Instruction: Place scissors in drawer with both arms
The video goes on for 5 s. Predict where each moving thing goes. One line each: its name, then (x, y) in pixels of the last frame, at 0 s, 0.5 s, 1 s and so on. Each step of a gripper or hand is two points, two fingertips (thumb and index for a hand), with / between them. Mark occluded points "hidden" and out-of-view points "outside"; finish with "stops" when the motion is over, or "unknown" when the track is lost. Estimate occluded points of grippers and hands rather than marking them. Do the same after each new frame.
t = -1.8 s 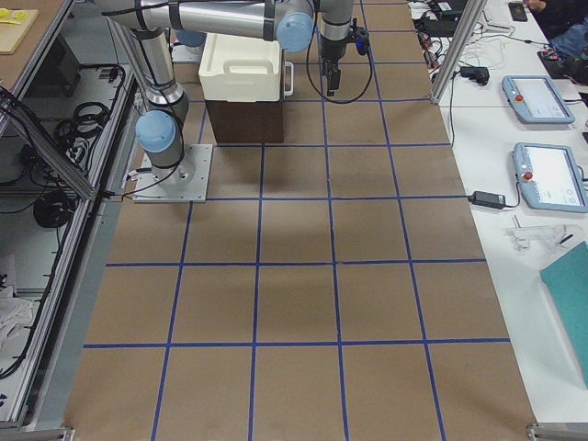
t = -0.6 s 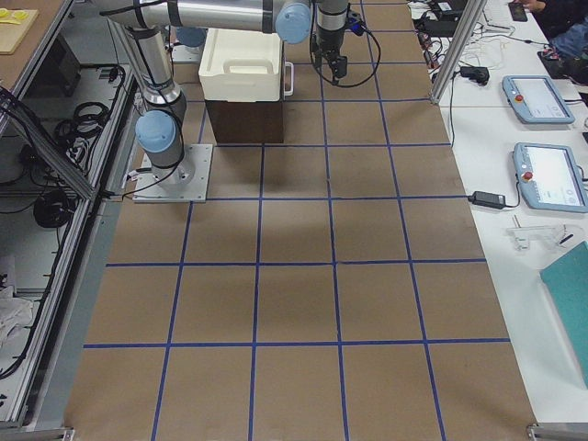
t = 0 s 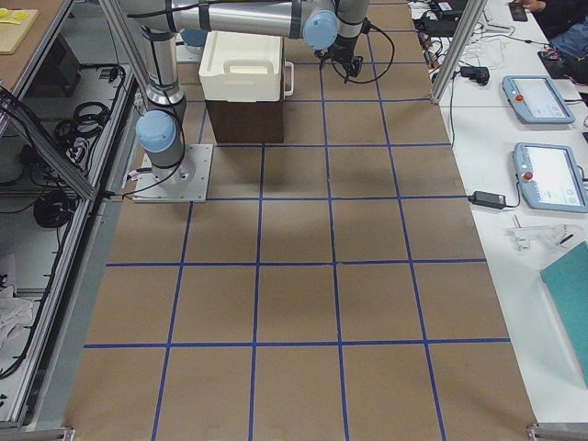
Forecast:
robot's left gripper: outside outside outside outside outside outside outside/(332, 1) (354, 4)/(337, 6) (352, 10)/(335, 12) (350, 13)/(335, 14) (349, 14)/(336, 15)
robot's right gripper: (322, 69)/(344, 82) (310, 69)/(331, 79) (300, 68)/(320, 77) (298, 73)/(317, 79) (298, 79)/(317, 84) (298, 78)/(315, 84) (294, 76)/(311, 82) (293, 78)/(309, 83) (292, 78)/(308, 84) (290, 77)/(305, 82) (287, 78)/(303, 84)

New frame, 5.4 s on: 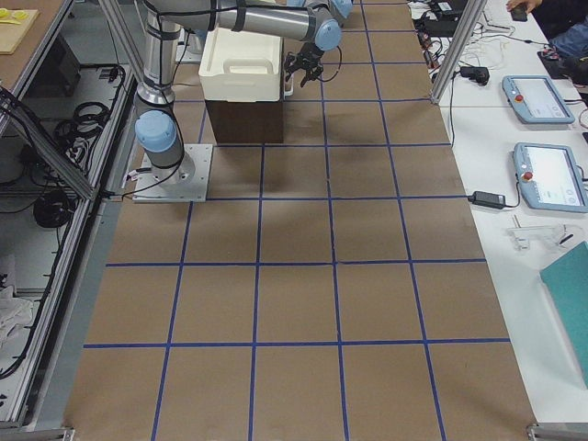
wooden drawer with white handle: (261, 82) (266, 82) (271, 82) (278, 82) (285, 82) (291, 83) (297, 83) stops
robot's left gripper: (346, 15)/(338, 16) (346, 12)/(340, 13) (346, 3)/(341, 4) outside outside outside outside outside outside outside outside
robot's right gripper: (286, 81)/(300, 86) (292, 83)/(300, 86) (299, 83)/(305, 85) (307, 82)/(312, 84) (314, 82)/(320, 83) (320, 81)/(325, 82) (326, 80)/(332, 81) (332, 81)/(337, 82) (337, 82)/(343, 83) (345, 79)/(353, 80) (341, 73)/(361, 78)

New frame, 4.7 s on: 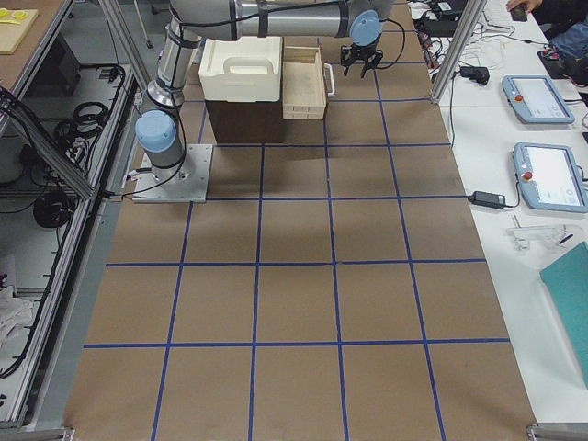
orange-handled scissors: hidden hidden hidden hidden hidden (308, 58) (307, 66) (307, 72) (307, 74) stops
robot's left gripper: outside outside/(333, 1) (333, 17)/(326, 19) (324, 32)/(317, 33) (316, 43)/(309, 45) (316, 56)/(309, 57) (313, 64)/(306, 65) (312, 67)/(304, 69) (312, 68)/(305, 70) (319, 64)/(300, 69) (330, 47)/(309, 55)
robot's right gripper: (346, 75)/(360, 77) (329, 71)/(351, 79) (312, 61)/(324, 77) (315, 56)/(314, 74) (317, 56)/(312, 75) (320, 53)/(316, 73) (321, 56)/(316, 74) (324, 55)/(319, 74) (326, 54)/(322, 73) stops

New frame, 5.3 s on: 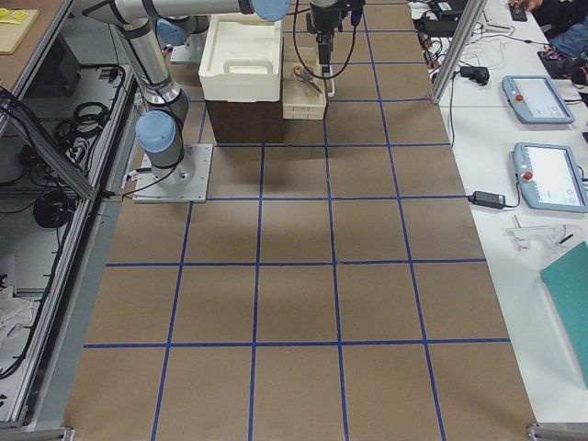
person's hand: (526, 10)/(510, 6) (527, 9)/(514, 5) (528, 8)/(518, 4) (529, 7)/(522, 3) (554, 32)/(559, 28) (556, 38)/(558, 37) (553, 40)/(550, 43) outside outside outside outside
robot's left gripper: (341, 30)/(321, 40) (346, 16)/(328, 27) (345, 8)/(330, 20) outside outside outside stops

